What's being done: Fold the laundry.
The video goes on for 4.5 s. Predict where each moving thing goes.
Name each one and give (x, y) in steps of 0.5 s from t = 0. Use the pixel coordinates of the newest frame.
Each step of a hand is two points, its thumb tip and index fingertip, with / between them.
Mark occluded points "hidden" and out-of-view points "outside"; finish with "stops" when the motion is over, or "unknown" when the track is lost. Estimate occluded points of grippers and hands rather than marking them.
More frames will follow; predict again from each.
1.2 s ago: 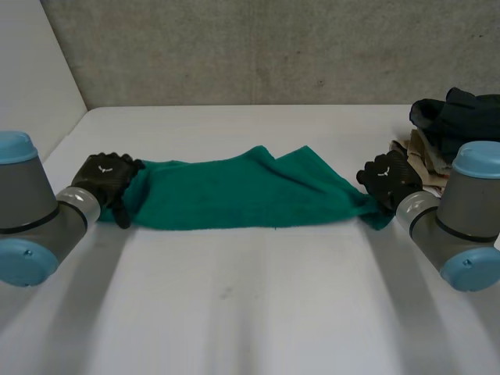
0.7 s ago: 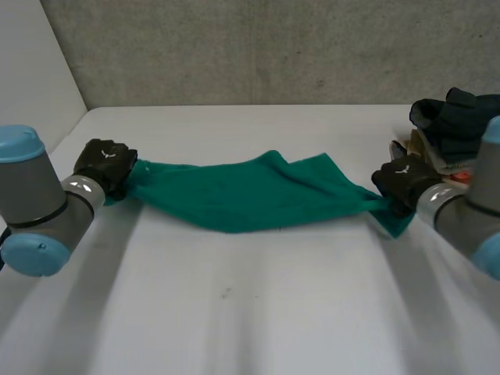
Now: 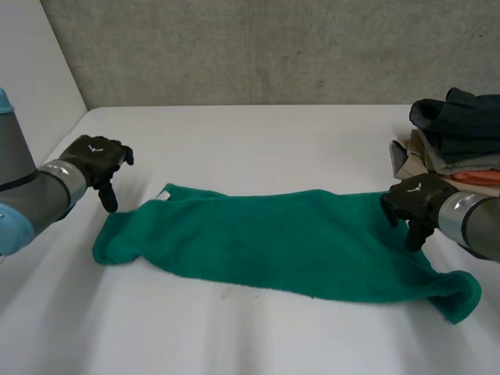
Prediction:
green towel: (287, 246) (287, 246) (273, 229) (255, 188) (235, 102) (262, 181) (255, 177) (253, 143) (250, 108) (248, 80)
left robot hand: (112, 209)/(130, 162) (145, 224)/(156, 199) (129, 163)/(147, 128) (117, 113)/(139, 72) outside (123, 205)/(135, 180) (111, 214)/(119, 189) (104, 172)/(110, 149) (96, 130)/(102, 110) (91, 96)/(95, 78)
right robot hand: (412, 248)/(393, 223) (409, 256)/(390, 230) (368, 230)/(350, 207) (355, 174)/(341, 154) (424, 68)/(421, 54) (394, 217)/(380, 202) (399, 210)/(386, 194) (404, 169)/(393, 152) (409, 128)/(399, 110) (413, 95)/(405, 77)

